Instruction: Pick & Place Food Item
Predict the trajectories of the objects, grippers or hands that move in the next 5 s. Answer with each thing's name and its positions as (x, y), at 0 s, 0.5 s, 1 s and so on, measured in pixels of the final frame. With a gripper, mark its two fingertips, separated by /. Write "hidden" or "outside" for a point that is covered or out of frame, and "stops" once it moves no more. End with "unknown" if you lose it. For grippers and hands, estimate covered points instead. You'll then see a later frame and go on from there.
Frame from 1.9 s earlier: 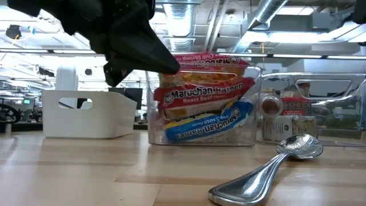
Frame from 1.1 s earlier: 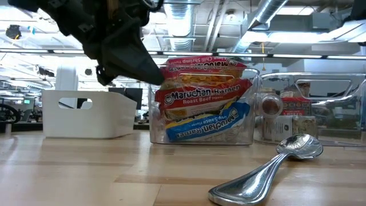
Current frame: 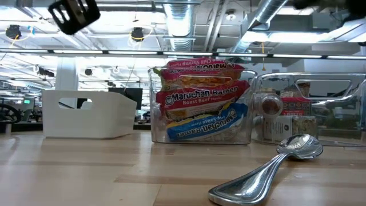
metal spoon: (270, 168) (270, 168) (270, 168) (270, 168) (270, 168) (270, 168) (270, 168) (270, 168) (321, 175) (336, 178) (341, 179)
robot's right gripper: (286, 21)/(286, 21) (219, 50)/(219, 50) (223, 77)/(223, 77) (244, 99)/(244, 99) (247, 132)/(247, 132) (248, 134)/(248, 134) (249, 139)/(249, 139) (243, 140)/(243, 140) (285, 156)/(285, 156) (308, 153)/(308, 153) (309, 88)/(309, 88)

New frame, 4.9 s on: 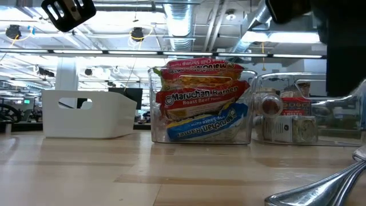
metal spoon: (341, 179) (341, 179) (341, 179) (341, 179) (341, 179) (341, 179) (341, 179) (341, 179) (333, 176) (307, 139) (268, 62)
robot's right gripper: (305, 102)/(305, 102) outside (308, 85)/(308, 85) (288, 81)/(288, 81) (323, 135)/(323, 135) (336, 132)/(328, 131) (343, 133)/(312, 131) (359, 175)/(325, 167) (335, 171)/(329, 169) (316, 140)/(314, 140) (268, 73)/(268, 73)

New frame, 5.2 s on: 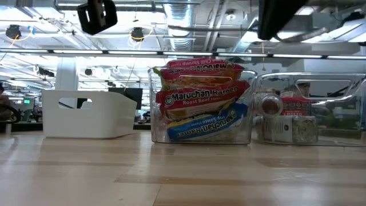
metal spoon: (250, 31) (261, 15) (253, 14) (239, 16) (223, 16) (207, 16) (194, 15) (184, 15) (177, 18) (174, 21) (174, 22)
robot's left gripper: outside outside (158, 3)/(158, 3) (156, 1)/(156, 1) (156, 9)/outside (156, 16)/outside (153, 15)/outside (146, 26)/(149, 7) (146, 26)/(148, 8) (145, 33)/(148, 16) (146, 29)/(147, 20)
robot's right gripper: (255, 48)/(255, 48) (259, 25)/(258, 25) (250, 24)/(250, 24) (238, 26)/(238, 26) (228, 27)/(228, 27) (214, 25)/(214, 25) (200, 24)/(200, 24) (193, 24)/(193, 24) (189, 27)/(189, 27) (186, 29)/(186, 28) (186, 29)/(186, 29)

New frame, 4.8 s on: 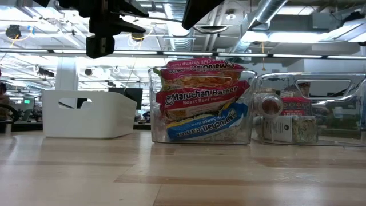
metal spoon: (174, 21) (174, 23) (173, 28) (171, 27) (151, 18) (128, 35) (105, 65) (95, 79) (90, 88) (91, 94) (91, 96)
robot's left gripper: (145, 32)/(148, 18) (147, 24)/(147, 22) (146, 26)/(146, 26) (148, 25)/(148, 25) (139, 3)/(139, 3) (112, 33)/(112, 32) (87, 59)/(87, 58) (79, 72)/(79, 71) (76, 83)/(77, 82) (79, 89)/(79, 89) (79, 89)/(80, 88)
robot's right gripper: (186, 29)/(186, 29) (186, 29)/(186, 29) (187, 29)/(186, 28) (195, 9)/(195, 8) outside outside outside stops

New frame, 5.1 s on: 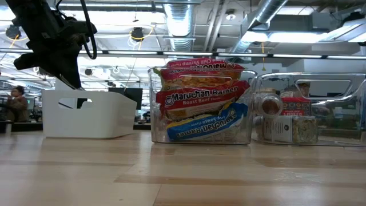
robot's left gripper: (79, 89)/(80, 88) (72, 91)/(78, 89) (85, 83)/(90, 79) outside outside outside stops

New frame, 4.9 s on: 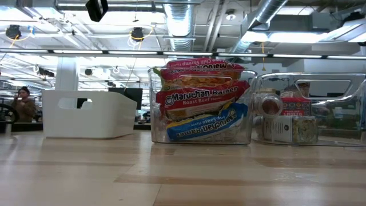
robot's left gripper: outside outside outside outside outside outside outside outside outside outside (92, 24)/(92, 23)
robot's right gripper: outside outside outside outside outside outside outside outside outside outside (295, 3)/(295, 3)

